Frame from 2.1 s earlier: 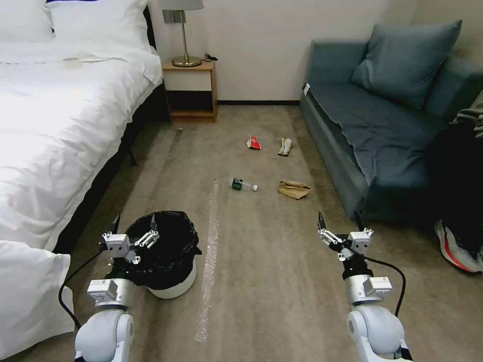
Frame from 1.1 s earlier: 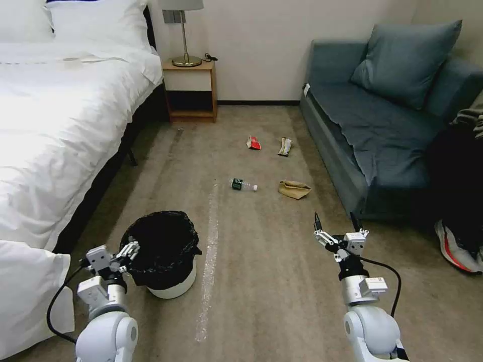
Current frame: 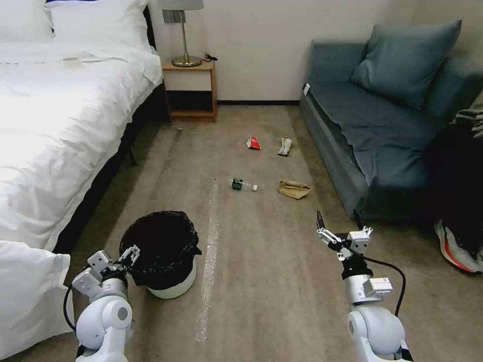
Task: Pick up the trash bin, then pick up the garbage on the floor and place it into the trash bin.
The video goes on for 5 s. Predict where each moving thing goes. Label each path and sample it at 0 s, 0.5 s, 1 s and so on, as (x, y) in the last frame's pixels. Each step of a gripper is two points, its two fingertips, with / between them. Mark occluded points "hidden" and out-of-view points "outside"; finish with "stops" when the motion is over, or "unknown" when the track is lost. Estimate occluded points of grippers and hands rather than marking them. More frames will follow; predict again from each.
white trash bin with black liner: (161, 254) (161, 254) (162, 254) (162, 254) (160, 249) (156, 241) (152, 232) stops
crumpled brown paper bag: (294, 189) (294, 189) (295, 190) (296, 190) (295, 190) (295, 190) (294, 189) (295, 191) (295, 193) (297, 200) (300, 210)
plastic bottle with green label: (243, 185) (243, 185) (244, 185) (244, 186) (244, 185) (244, 185) (243, 185) (243, 187) (243, 189) (243, 195) (243, 204)
robot's left gripper: (109, 264)/(135, 243) (116, 264)/(139, 243) (126, 262)/(139, 250) (134, 258)/(135, 257) (130, 258)/(131, 257) (114, 236)/(116, 236) (111, 232)/(113, 231) (119, 227)/(121, 226) (115, 228)/(116, 227) stops

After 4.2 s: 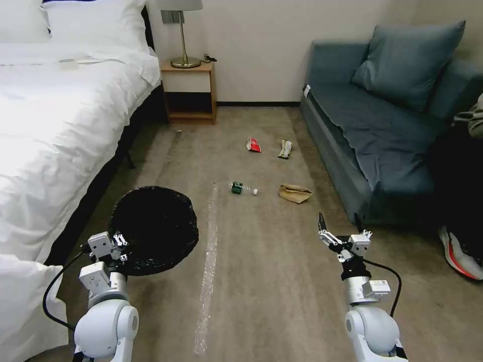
white trash bin with black liner: (154, 231) (154, 231) (154, 231) (154, 231) (154, 231) (152, 230) (152, 229) (152, 229) (149, 229) (155, 230) (166, 229)
crumpled brown paper bag: (295, 194) (298, 204) (302, 214) (305, 224) (308, 239) (313, 255) (319, 273) (325, 288) stops
plastic bottle with green label: (243, 189) (243, 199) (244, 208) (244, 218) (245, 232) (245, 247) (246, 264) (248, 278) stops
robot's left gripper: (113, 228)/(114, 228) (112, 229)/(114, 228) (110, 228)/(112, 228) (113, 228)/(114, 228) (112, 228)/(114, 227) (110, 228)/(112, 227) (110, 227)/(112, 227) (109, 227)/(111, 226) (106, 226)/(108, 226) (117, 224)/(118, 224) (129, 225)/(131, 224)
robot's right gripper: (355, 215)/(321, 214) (357, 214)/(323, 214) (359, 213)/(325, 213) (360, 213)/(326, 213) (362, 212)/(327, 212) (366, 210)/(330, 210) (365, 212)/(331, 212) (367, 213)/(332, 212) (361, 216)/(328, 219) (351, 238)/(328, 255) (328, 262)/(319, 286)

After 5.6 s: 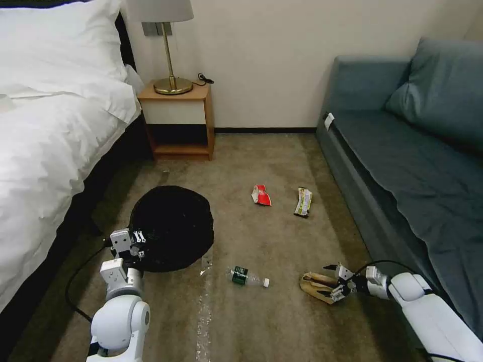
white trash bin with black liner: (171, 228) (172, 229) (172, 230) (173, 229) (179, 230) (187, 232) (194, 232) (197, 231) (197, 231) (193, 232) (192, 229)
crumpled brown paper bag: (325, 288) (324, 289) (324, 288) (323, 280) (292, 243) (238, 195) (195, 199) (190, 209) (191, 223) (188, 241) (186, 240)
robot's left gripper: (134, 224)/(135, 223) (133, 225)/(135, 225) (135, 224)/(136, 224) (133, 225)/(135, 224) (142, 227)/(144, 227) (151, 226)/(152, 226) (158, 226)/(160, 225) (163, 226)/(165, 226) (164, 227)/(165, 226) (157, 227)/(159, 226) (154, 225)/(156, 224)
robot's right gripper: (326, 268)/(319, 291) (327, 275)/(320, 297) (324, 284)/(321, 293) (325, 289)/(325, 290) (308, 230)/(308, 230) (241, 193)/(241, 193) (195, 195)/(195, 195) (192, 207)/(186, 213) (198, 205)/(182, 223) (237, 163)/(212, 181) (263, 218)/(251, 241)

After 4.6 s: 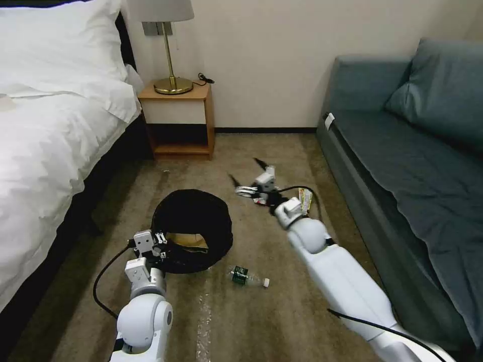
plastic bottle with green label: (248, 278) (248, 278) (248, 278) (248, 278) (248, 278) (247, 278) (251, 265) (263, 228) (259, 194) (226, 182) (198, 197)
robot's right gripper: (256, 160)/(231, 176) (256, 229)/(246, 254) (239, 260)/(234, 287) (242, 262)/(234, 287) (249, 264)/(241, 286) (250, 270)/(244, 288) (248, 275)/(245, 283) (260, 237)/(257, 241) (270, 187)/(266, 188) (227, 180)/(222, 184) (198, 197)/(193, 202)

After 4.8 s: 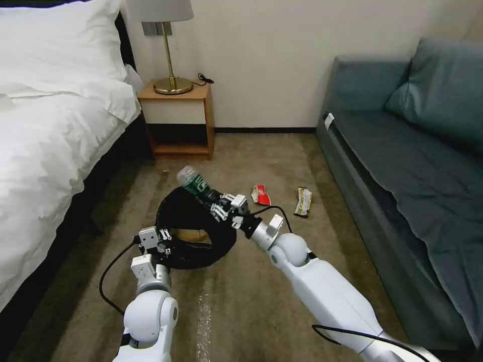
white trash bin with black liner: (195, 227) (196, 227) (197, 228) (196, 228) (192, 227) (188, 227) stops
plastic bottle with green label: (201, 189) (195, 209) (188, 230) (183, 246) (179, 245) (176, 245) (174, 246) stops
robot's left gripper: (160, 222)/(161, 222) (164, 222)/(165, 221) (164, 221)/(165, 221) (161, 222)/(163, 222) (153, 221)/(155, 221) (153, 222)/(155, 221) (152, 220)/(154, 220) stops
robot's right gripper: (205, 191)/(200, 196) (195, 205)/(190, 210) (204, 202)/(188, 220) (231, 180)/(207, 198) (315, 195)/(288, 198) (339, 203)/(309, 204) (335, 205)/(306, 207) (338, 206)/(308, 207) (337, 207)/(308, 209) stops

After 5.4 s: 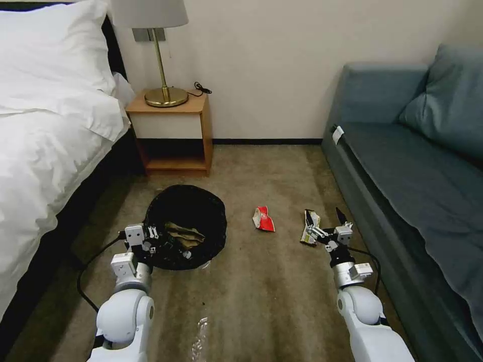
robot's right gripper: (337, 209)/(308, 211) (337, 208)/(308, 211) (333, 214)/(305, 216) (334, 215)/(306, 218) (334, 214)/(306, 217) (328, 228)/(303, 226) (323, 237)/(300, 233) (328, 246)/(305, 240) (332, 252)/(310, 246) (333, 259)/(311, 253) (331, 260)/(315, 255)

